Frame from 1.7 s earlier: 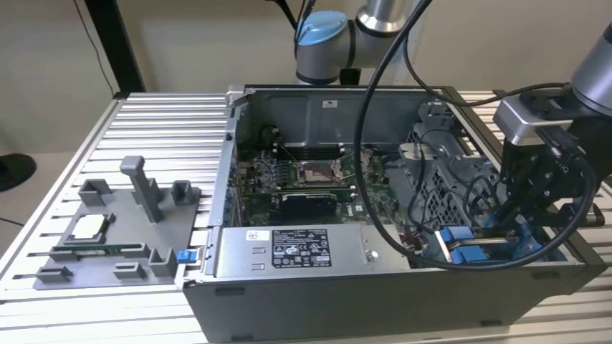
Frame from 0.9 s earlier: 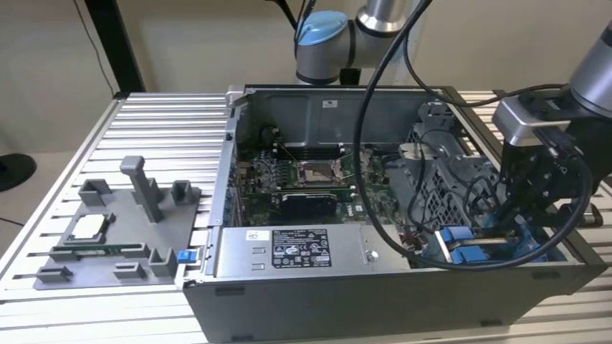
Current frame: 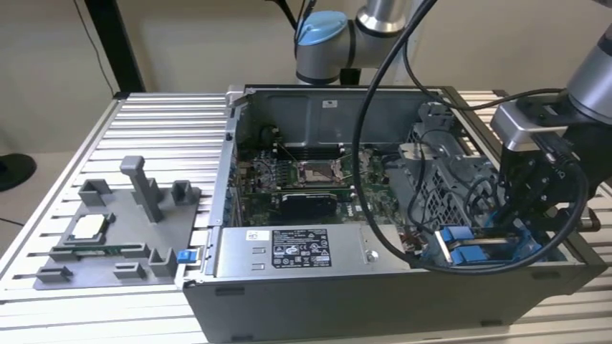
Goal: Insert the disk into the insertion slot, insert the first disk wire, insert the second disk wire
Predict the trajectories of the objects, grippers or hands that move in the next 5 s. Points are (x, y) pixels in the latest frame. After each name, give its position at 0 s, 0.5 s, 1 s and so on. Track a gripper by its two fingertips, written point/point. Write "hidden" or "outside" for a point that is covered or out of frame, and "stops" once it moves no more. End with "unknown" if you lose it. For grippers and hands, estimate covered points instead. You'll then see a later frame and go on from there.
gripper: (505, 225)/(505, 225) (503, 228)/(503, 228) (492, 194)/(527, 251) (499, 184)/(537, 242) (507, 172)/(549, 230) (512, 166)/(555, 224) (525, 164)/(570, 221) (526, 160)/(571, 216) (525, 157)/(568, 212) stops

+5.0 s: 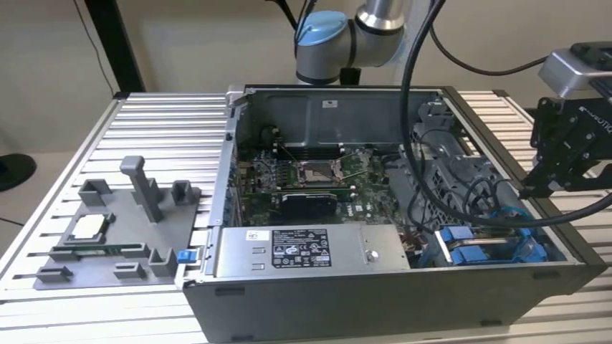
black disk power cable: (492, 191) (492, 191) (492, 191) (491, 190) (491, 190) (491, 189) (491, 189) (488, 187) (481, 185) (474, 185) (469, 186)
gripper: (523, 155)/(564, 210) (521, 155)/(561, 210) (518, 155)/(558, 210) (517, 155)/(556, 209) (516, 155)/(554, 210) (527, 187)/(527, 187) (527, 187)/(527, 187) (522, 184)/(522, 184) (511, 181)/(511, 181) (501, 179)/(501, 179) (492, 183)/(492, 183)

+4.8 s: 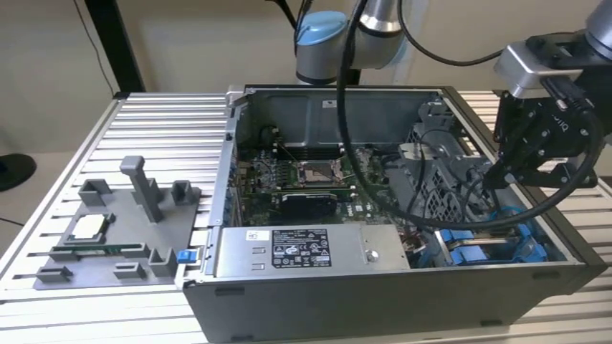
black disk power cable: (471, 185) (467, 188) (463, 191) (462, 191) (462, 191) (462, 191) (462, 194) (463, 197) stops
gripper: (495, 181)/(495, 181) (488, 187)/(488, 187) (483, 192)/(483, 192) (483, 193)/(483, 193) (483, 193)/(483, 193) (483, 193)/(483, 193) (484, 196)/(484, 196) (485, 198)/(485, 198) stops

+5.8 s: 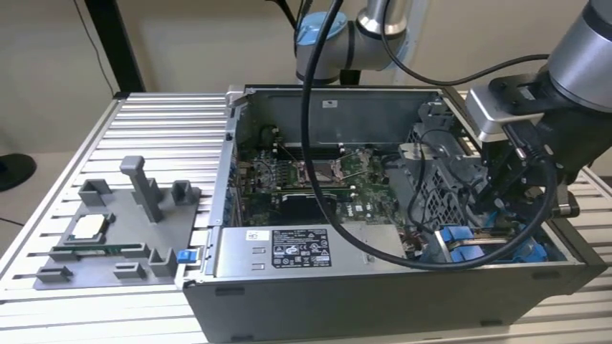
gripper: (487, 203)/(487, 203) (487, 205)/(487, 205) (489, 210)/(489, 210) (492, 214)/(492, 214) (497, 216)/(497, 216) stops

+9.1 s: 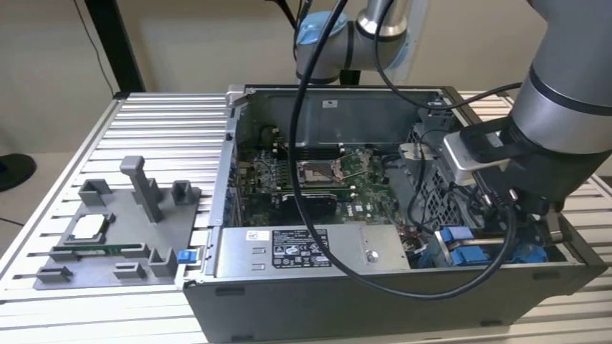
gripper: (495, 226)/(495, 226) (496, 223)/(496, 223) (498, 221)/(498, 221) (499, 220)/(499, 220) (498, 220)/(498, 220) (497, 221)/(497, 221) (497, 222)/(497, 222) (495, 225)/(495, 225) (483, 191)/(513, 252) (491, 179)/(524, 241) (499, 166)/(535, 229)

